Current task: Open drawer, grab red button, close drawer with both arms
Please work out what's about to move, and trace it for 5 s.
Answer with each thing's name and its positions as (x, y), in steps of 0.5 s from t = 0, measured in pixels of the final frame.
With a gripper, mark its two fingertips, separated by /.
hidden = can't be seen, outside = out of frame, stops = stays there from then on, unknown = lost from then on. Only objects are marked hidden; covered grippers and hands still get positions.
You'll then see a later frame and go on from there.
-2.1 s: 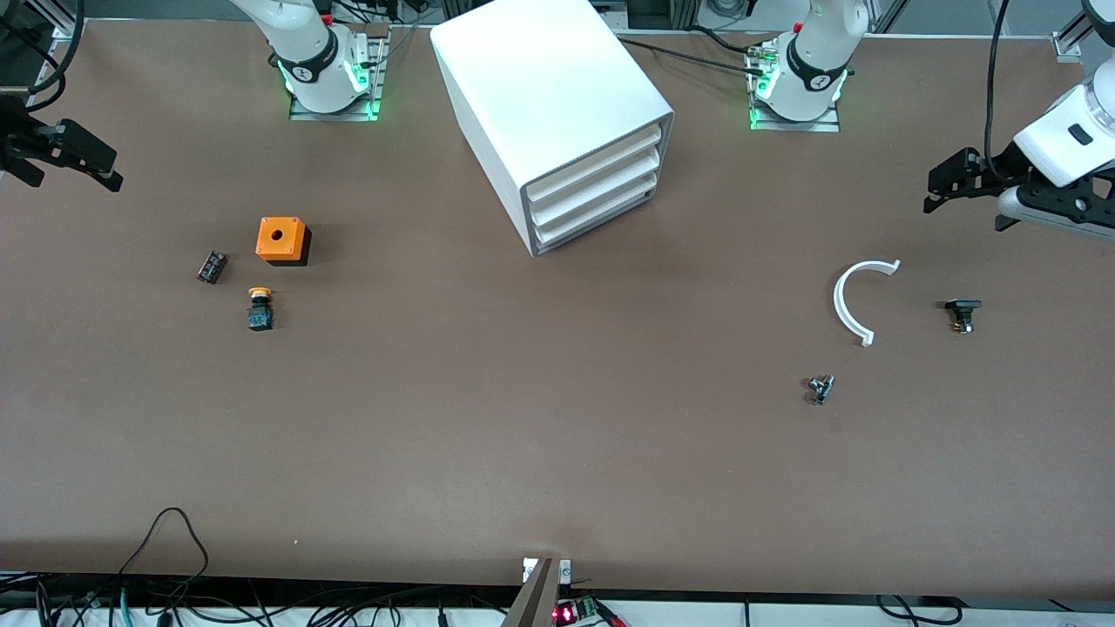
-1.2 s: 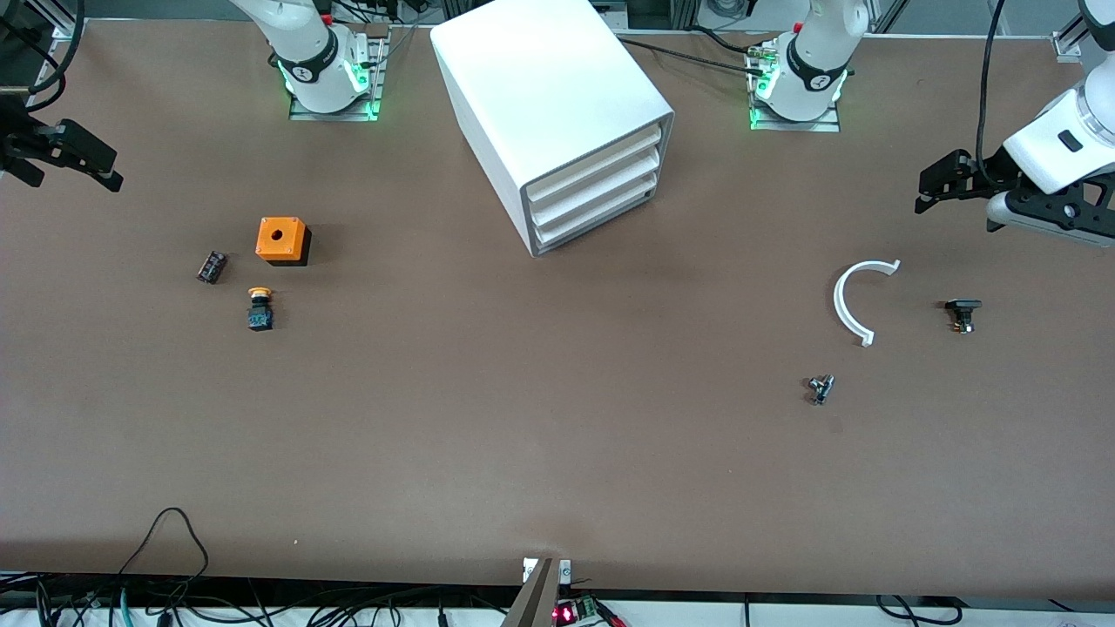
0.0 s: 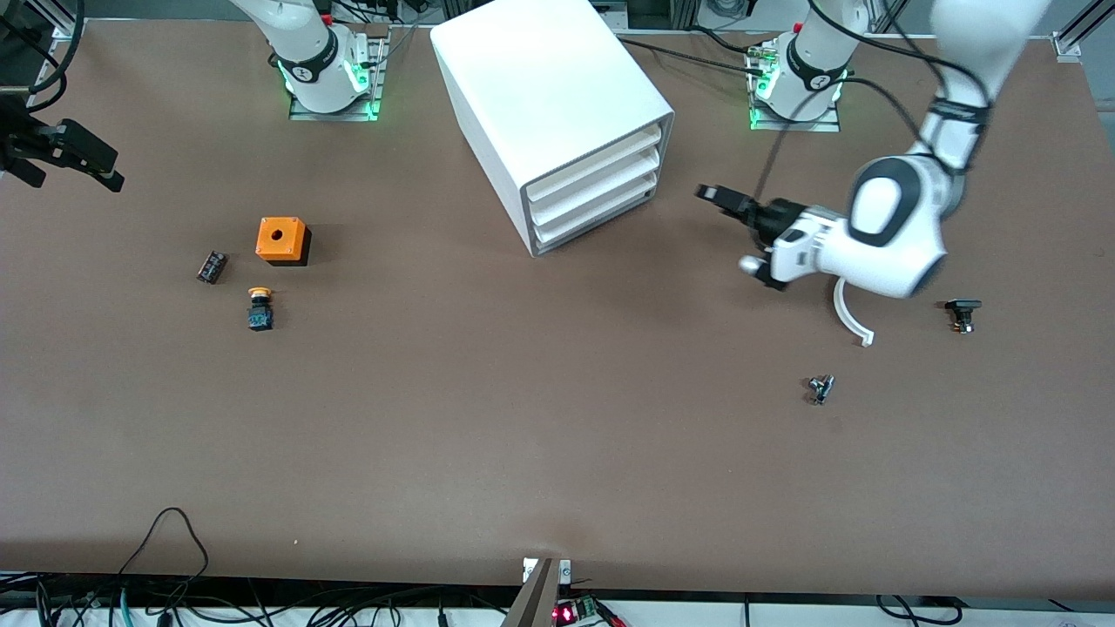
white drawer: (568, 138) (568, 138) (568, 138) (589, 171) (610, 207) (616, 219) stops
robot's left gripper: (699, 190)/(722, 207) (630, 163)/(651, 179) (610, 162)/(628, 174) (623, 180)/(630, 185) (667, 244)/(677, 249) (727, 293)/(754, 305) (852, 272)/(898, 295) (936, 233)/(1004, 238) (943, 234)/(1011, 236) stops
robot's right gripper: (44, 181)/(117, 186) (46, 182)/(118, 186) (49, 181)/(121, 185) (48, 181)/(120, 185) (54, 187)/(126, 191) (58, 191)/(129, 195) (154, 214)/(222, 206) (332, 252)/(390, 227) (493, 274)/(532, 228) (572, 273)/(585, 220) (607, 259)/(611, 208)

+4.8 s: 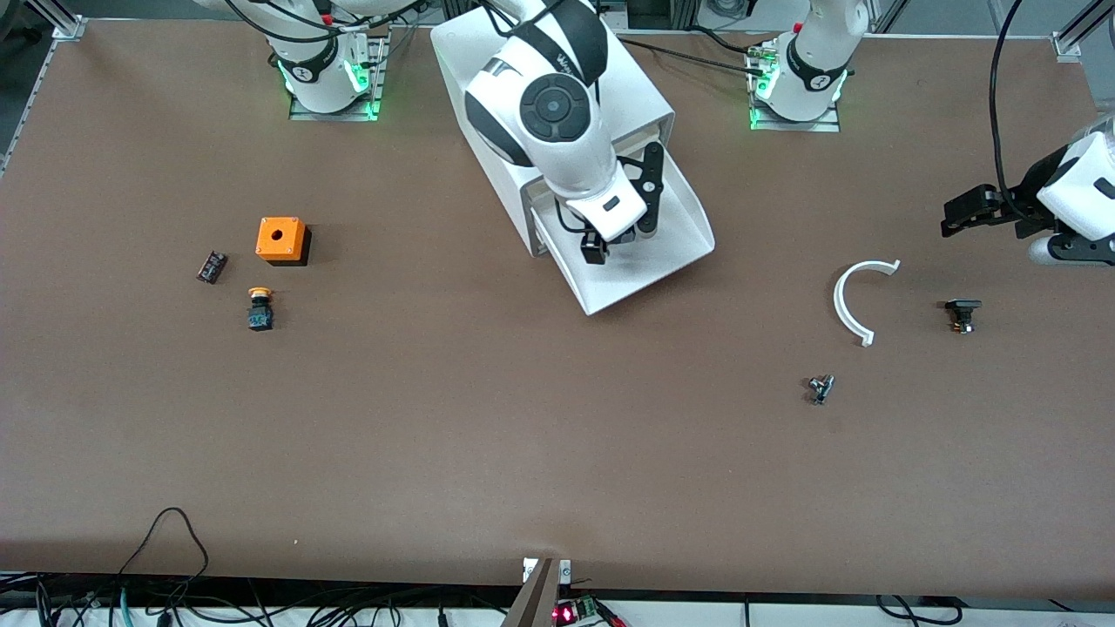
white drawer: (618, 225) (618, 225) (618, 225) (618, 225) (618, 225) (618, 225) (618, 225) (618, 225) (618, 225) (618, 225) (598, 190)
red push button: (611, 233) (611, 233) (611, 233) (611, 233) (609, 234) (597, 236) (568, 240) hidden hidden (326, 313) (325, 310)
robot's left gripper: (946, 230)/(1015, 232) (949, 228)/(1018, 229) (949, 227)/(1018, 229) (947, 227)/(1016, 229) (946, 227)/(1016, 229) (948, 227)/(1017, 229) (945, 228)/(1015, 231) (861, 281)/(921, 279) (743, 309)/(790, 299) (690, 298)/(732, 283) (649, 260)/(694, 252)
robot's right gripper: (602, 254)/(609, 203) (607, 267)/(606, 218) (619, 254)/(615, 207) (617, 255)/(613, 210) (619, 244)/(617, 224) (619, 247)/(617, 230) (561, 259)/(569, 241) (448, 305)/(468, 295) (354, 313)/(374, 312) (317, 323)/(336, 322) (316, 324)/(334, 323)

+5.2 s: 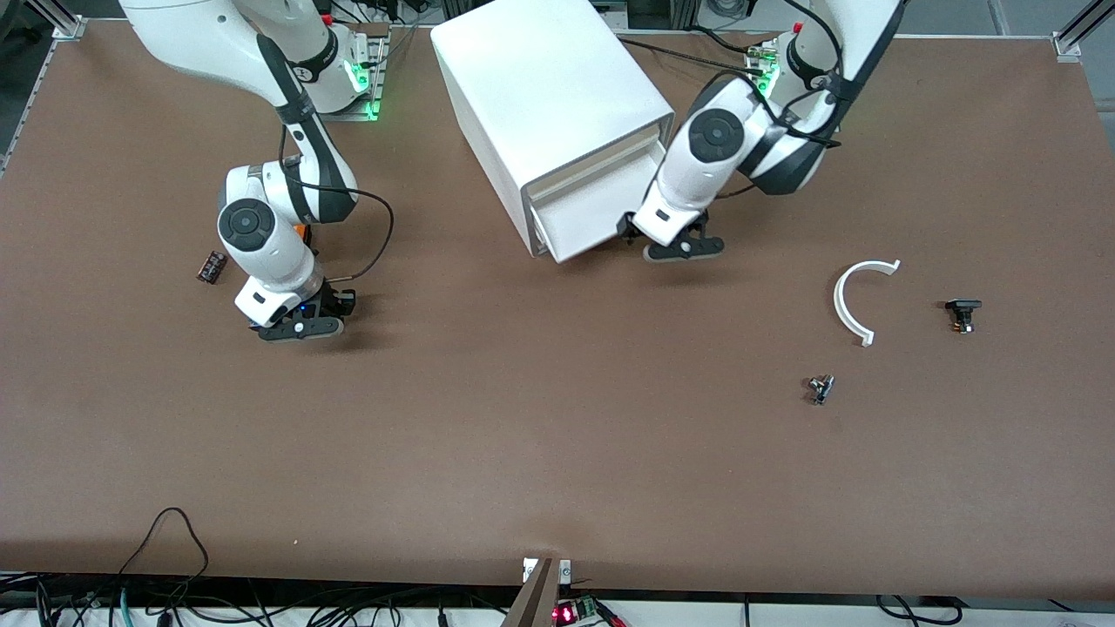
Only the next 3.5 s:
white drawer: (587, 172) (568, 138) stops
robot's left gripper: (631, 242)/(676, 237) (601, 200)/(646, 201) (628, 233)/(676, 230) (758, 258)/(815, 252) (883, 216)/(953, 216) (910, 199)/(983, 197) stops
robot's right gripper: (319, 323)/(336, 321) (302, 315)/(338, 312) (280, 292)/(335, 293) (229, 259)/(295, 263) (98, 256)/(167, 269) (18, 245)/(92, 254) (31, 217)/(104, 225) (33, 206)/(108, 212)

